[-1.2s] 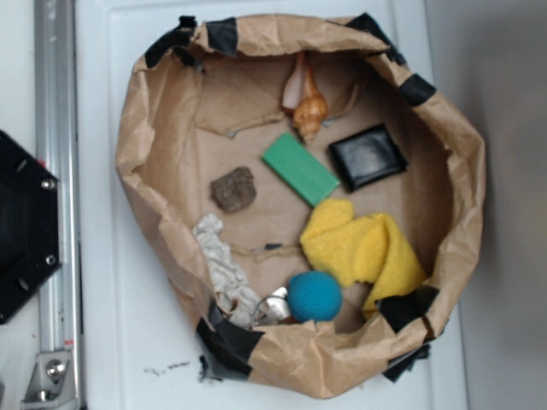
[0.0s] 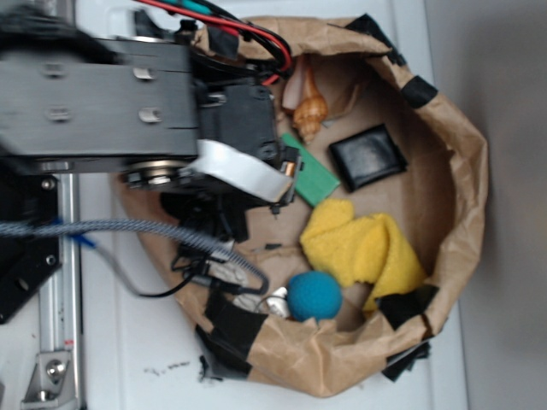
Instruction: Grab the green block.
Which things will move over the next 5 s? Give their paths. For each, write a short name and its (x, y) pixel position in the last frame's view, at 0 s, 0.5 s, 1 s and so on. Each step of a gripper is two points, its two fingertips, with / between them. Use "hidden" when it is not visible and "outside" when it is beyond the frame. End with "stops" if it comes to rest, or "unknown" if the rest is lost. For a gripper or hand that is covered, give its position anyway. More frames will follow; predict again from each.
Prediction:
green block: (301, 169) (301, 169) (301, 168) (296, 169) (275, 174) (261, 172) hidden hidden hidden (271, 157) (274, 162)
black wallet: (368, 157) (368, 157) (371, 156) (381, 160) (397, 177) stops
brown rock: hidden (233, 190) (233, 190) (232, 190) (226, 190) (216, 190) (201, 187) (202, 187) (210, 184) (215, 182) (215, 183)
blue ball: (314, 298) (314, 298) (316, 302) (322, 309) (330, 319) (326, 314) stops
robot gripper: (214, 195)/(243, 108) (245, 166)/(275, 92) (277, 176)/(308, 104) (296, 197)/(327, 123) (270, 204)/(297, 138) (255, 189)/(275, 148) (235, 180)/(255, 142) (230, 178)/(249, 139) (222, 156)/(245, 106) (190, 125)/(219, 53) (164, 133)/(193, 56)

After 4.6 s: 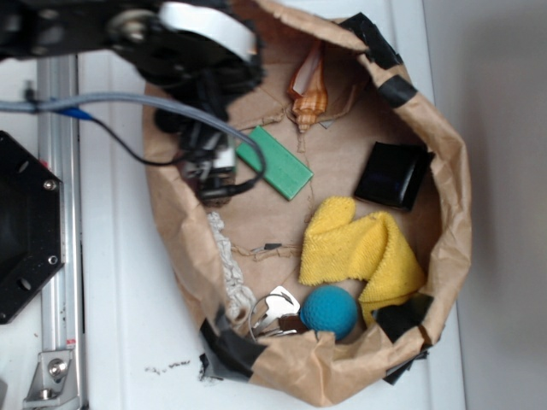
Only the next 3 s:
green block: (274, 162) (274, 162) (274, 162) hidden hidden (273, 179) (248, 178)
brown rock: (215, 183) (215, 183) hidden (215, 183) (215, 183) (215, 183) (198, 184)
robot gripper: (180, 122)/(210, 46) (171, 142)/(200, 64) (207, 188)/(236, 108) (245, 193)/(276, 117) (257, 194)/(288, 124) (262, 195)/(288, 144) (237, 195)/(260, 158)

